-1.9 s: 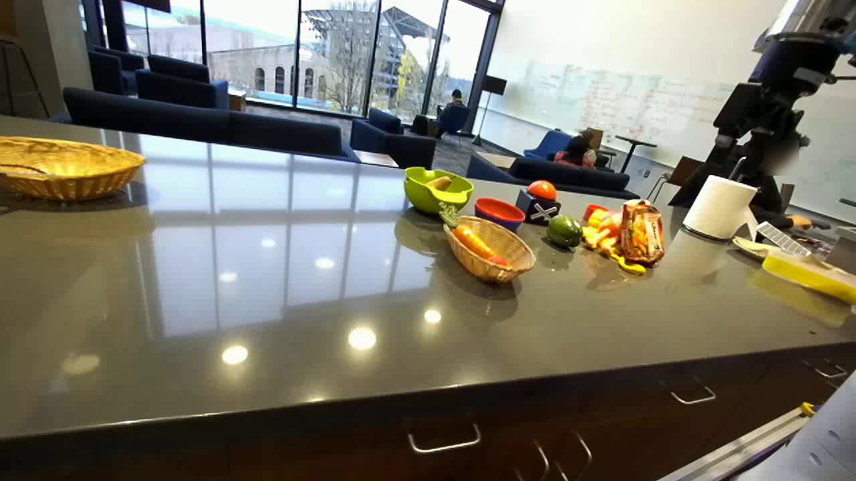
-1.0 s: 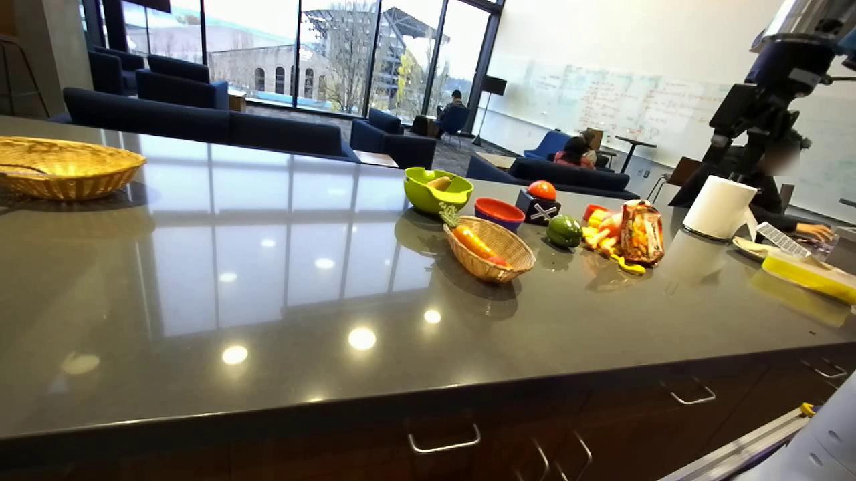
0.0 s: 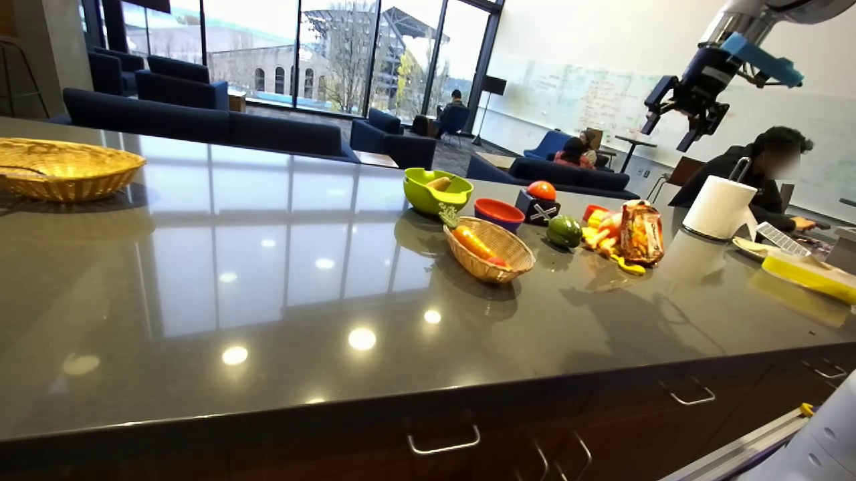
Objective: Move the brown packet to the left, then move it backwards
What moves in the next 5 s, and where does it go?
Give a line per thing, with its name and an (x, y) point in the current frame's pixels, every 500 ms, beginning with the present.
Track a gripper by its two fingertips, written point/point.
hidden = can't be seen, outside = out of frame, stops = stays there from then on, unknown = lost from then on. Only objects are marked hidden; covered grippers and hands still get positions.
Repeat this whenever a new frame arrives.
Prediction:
gripper: (678, 152)/(645, 137) (669, 160)/(633, 145) (668, 160)/(632, 146) (654, 171)/(619, 157) (647, 182)/(611, 171) (657, 193)/(620, 184) (650, 201)/(614, 192) (650, 210)/(614, 201) (658, 217)/(623, 210) (654, 222)/(627, 217) (645, 223)/(637, 222)

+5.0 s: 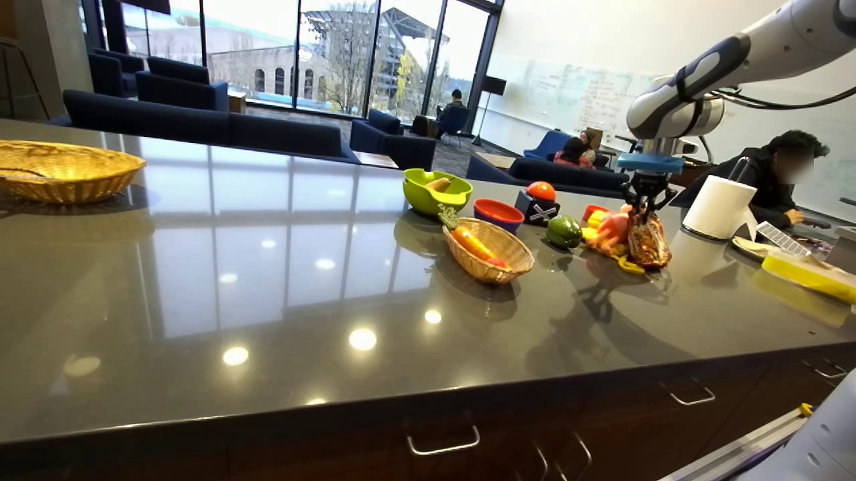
brown snack packet: (647, 240) (644, 232) (660, 217) (661, 215) (651, 223) (657, 237) (678, 249) (691, 266) (686, 281) (655, 279) (622, 279)
gripper: (645, 223)/(637, 222) (646, 214)/(645, 213) (669, 196)/(669, 195) (674, 190)/(674, 190) (658, 201)/(657, 201) (665, 220)/(664, 220) (683, 233)/(683, 233) (693, 257)/(693, 257) (683, 275)/(682, 276) (651, 268)/(650, 268) (616, 271)/(616, 271)

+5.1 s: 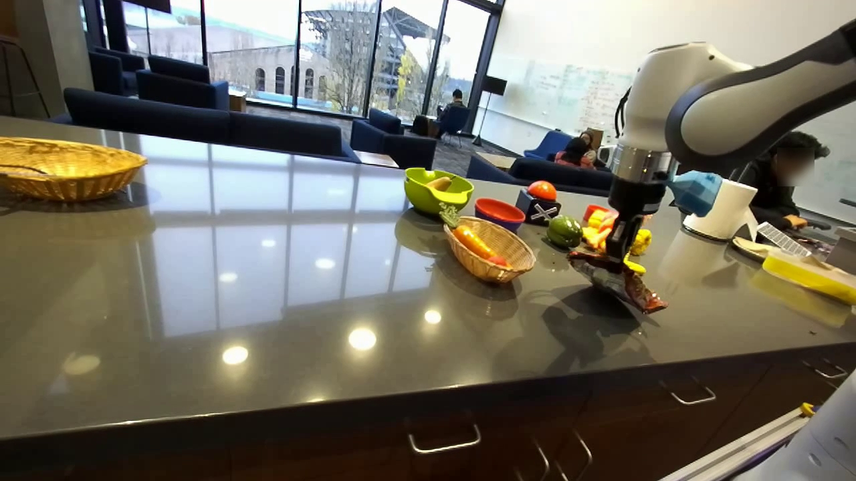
brown snack packet: (618, 279) (602, 296) (601, 297) stops
gripper: (612, 271)/(612, 272) (600, 273)/(595, 282) (612, 264)/(597, 281) (670, 269)/(647, 278) (685, 273)/(662, 276) (677, 276)/(653, 279) (674, 293)/(654, 295) (679, 307)/(674, 307) (673, 309)/(672, 309) (647, 320)/(647, 320) (624, 328)/(624, 328)

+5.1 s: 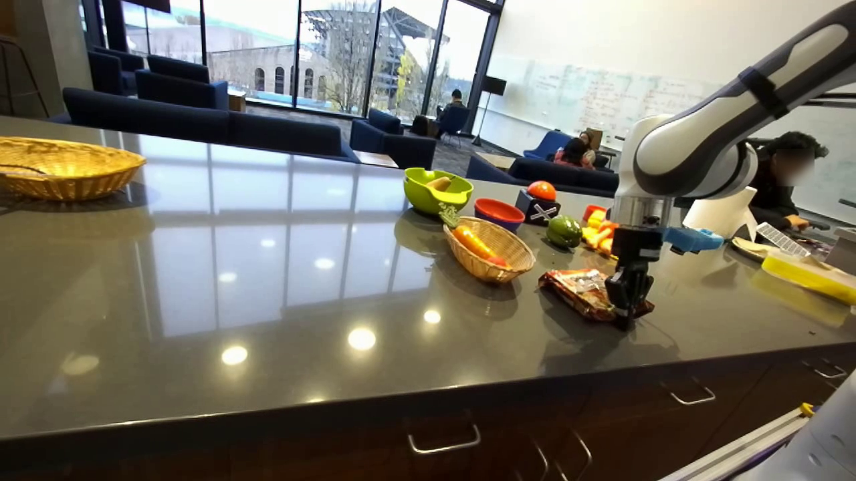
brown snack packet: (594, 294) (592, 292) (591, 289) (589, 287) (580, 277) (571, 267) (574, 265) (575, 264) (573, 262) stops
gripper: (622, 328)/(622, 328) (614, 325)/(614, 326) (600, 323)/(599, 323) (595, 306)/(595, 306) (584, 289)/(584, 289) (563, 276)/(562, 276) (564, 272)/(564, 272) (585, 290)/(585, 290) (587, 284)/(587, 284) (584, 277)/(584, 277) (605, 277)/(604, 277)

